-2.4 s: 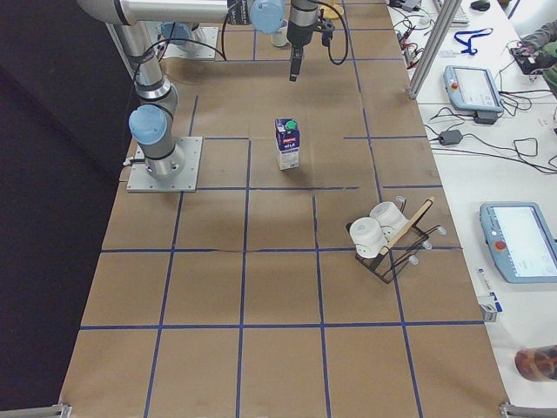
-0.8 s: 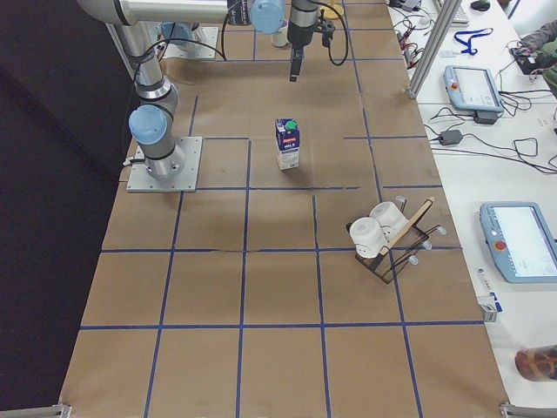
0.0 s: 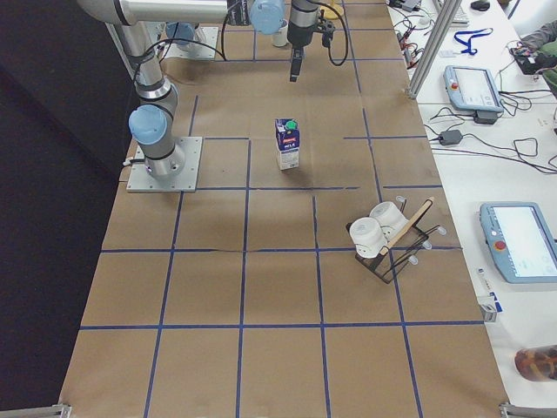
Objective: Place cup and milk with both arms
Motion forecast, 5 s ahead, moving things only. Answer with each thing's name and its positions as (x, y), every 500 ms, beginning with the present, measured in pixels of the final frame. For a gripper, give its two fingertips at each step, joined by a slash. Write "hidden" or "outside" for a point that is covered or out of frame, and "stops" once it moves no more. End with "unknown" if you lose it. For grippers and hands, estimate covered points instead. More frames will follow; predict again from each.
white mug: (279, 34) (279, 34) (279, 34) (280, 34) (281, 33) (282, 33) hidden hidden hidden (340, 79) (340, 78)
robot's left gripper: outside outside/(286, 10) (282, 9)/(281, 18) (282, 16)/(281, 25) (281, 23)/(281, 27) (287, 21)/(287, 22) (316, 25)/(316, 25) (342, 51)/(342, 51) (342, 66)/(342, 66) (340, 68)/(340, 68) (340, 65)/(340, 70)

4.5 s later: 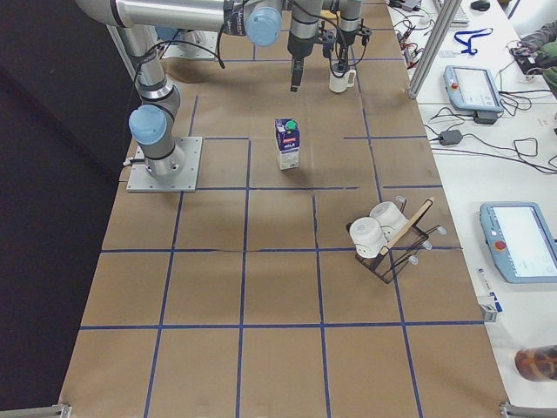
robot's left gripper: (340, 68)/(340, 68) (340, 65)/(340, 70) (337, 41)/(335, 53) outside/(310, 1) outside outside outside stops
robot's right gripper: (295, 73)/(293, 91) (296, 73)/(295, 91) (298, 82)/(298, 101) (300, 91)/(302, 111) (303, 100)/(304, 120) (300, 109)/(302, 128) (292, 114)/(296, 133) (284, 119)/(289, 138) (282, 123)/(287, 142) (287, 129)/(290, 140) (296, 124)/(298, 132)

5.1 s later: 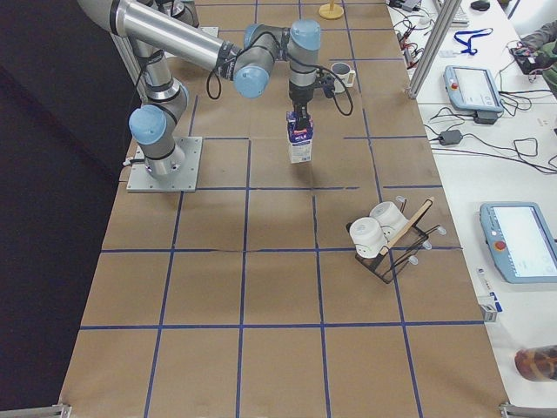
blue and white milk carton: (299, 138) (313, 117) (327, 97) (339, 83) (349, 77) (350, 77) (347, 80) stops
robot's right gripper: (298, 123)/(299, 131) (307, 109)/(308, 117) (322, 82)/(322, 89) (346, 64)/(348, 71) (353, 60)/(354, 67) (348, 65)/(349, 71) (347, 66)/(348, 73) (351, 58)/(352, 72) (345, 53)/(350, 68) (332, 53)/(336, 69) (312, 55)/(314, 72)

